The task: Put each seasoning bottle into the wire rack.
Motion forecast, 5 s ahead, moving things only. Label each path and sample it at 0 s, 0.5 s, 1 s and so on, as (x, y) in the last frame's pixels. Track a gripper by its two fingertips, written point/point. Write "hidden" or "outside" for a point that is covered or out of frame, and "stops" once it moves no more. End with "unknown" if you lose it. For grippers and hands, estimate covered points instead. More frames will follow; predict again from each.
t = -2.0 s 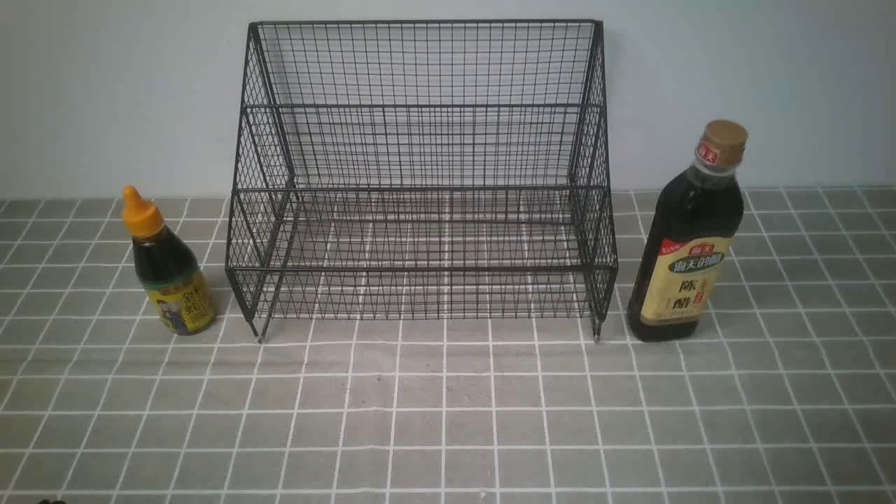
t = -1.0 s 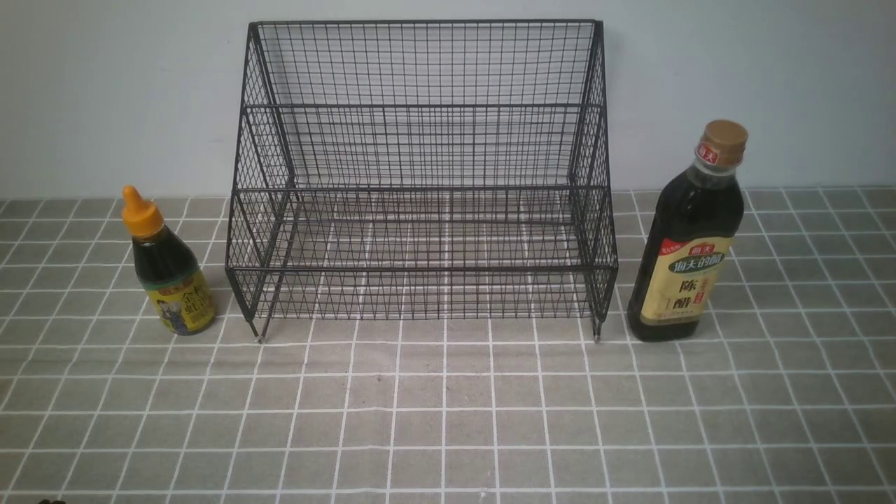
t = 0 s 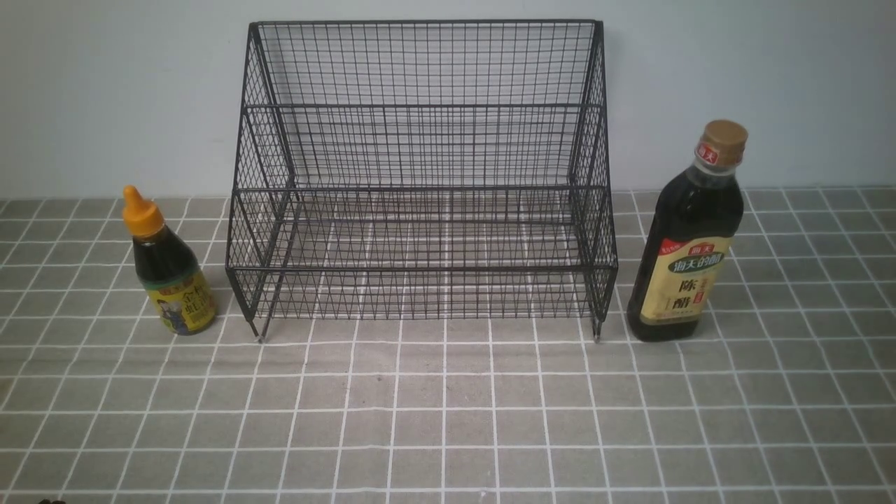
large dark vinegar bottle: (689, 239) (689, 239) (689, 239) (689, 239) (705, 207) (691, 142) (599, 103) (566, 113) (571, 156) (576, 200) (570, 203)
robot's right gripper: outside (891, 155)/outside (703, 79)/(761, 67) (673, 146)/(726, 133) (682, 166)/(714, 157) outside outside outside (574, 107)/(605, 102) (562, 99)/(606, 94) (581, 17)/(635, 13)

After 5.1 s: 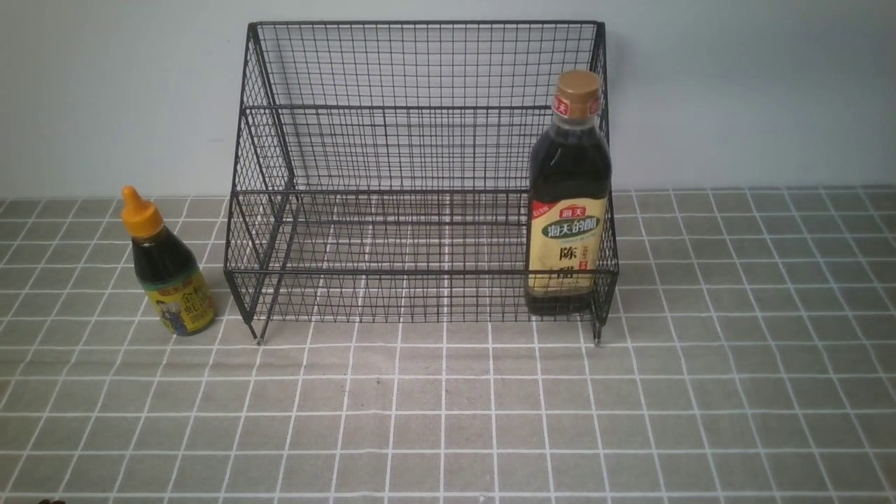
robot's left gripper: outside outside outside outside outside outside outside outside outside (13, 437)/(13, 437) outside

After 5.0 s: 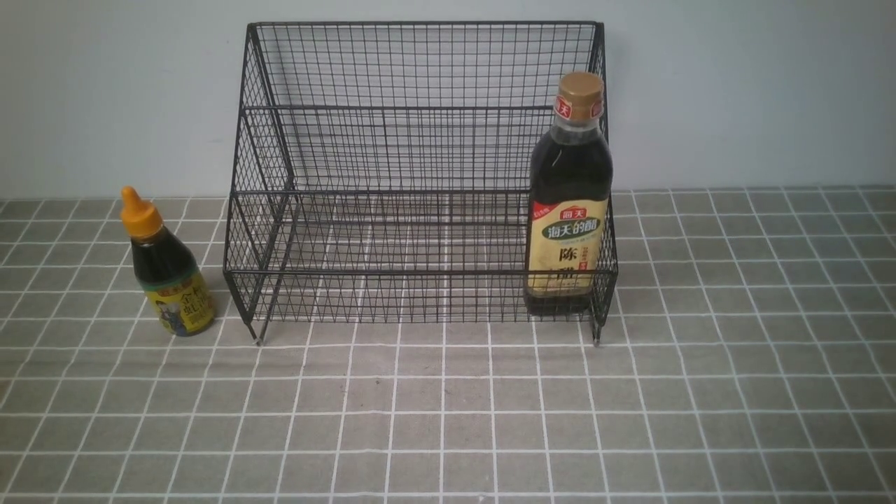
small orange-capped sauce bottle: (168, 269) (168, 269) (168, 269) (155, 225) (142, 181) (175, 148) (278, 191) (307, 237) (316, 241) stops
robot's left gripper: outside (40, 200)/(95, 201) (69, 145)/(128, 140) (112, 196)/(163, 192) (101, 153)/(134, 150) (143, 23)/(181, 26) (258, 98)/(290, 102) (288, 169)/(319, 172) (273, 133)/(324, 137) (281, 188)/(283, 189) (236, 404)/(236, 404)

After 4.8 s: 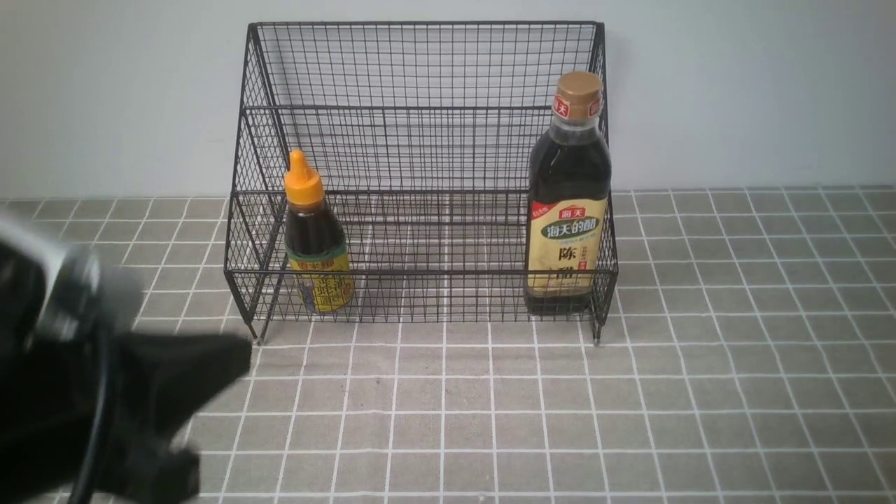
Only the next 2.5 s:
robot's left gripper: (242, 338)/(242, 338) (237, 417)/(237, 417) (61, 359)/(61, 359) outside outside outside

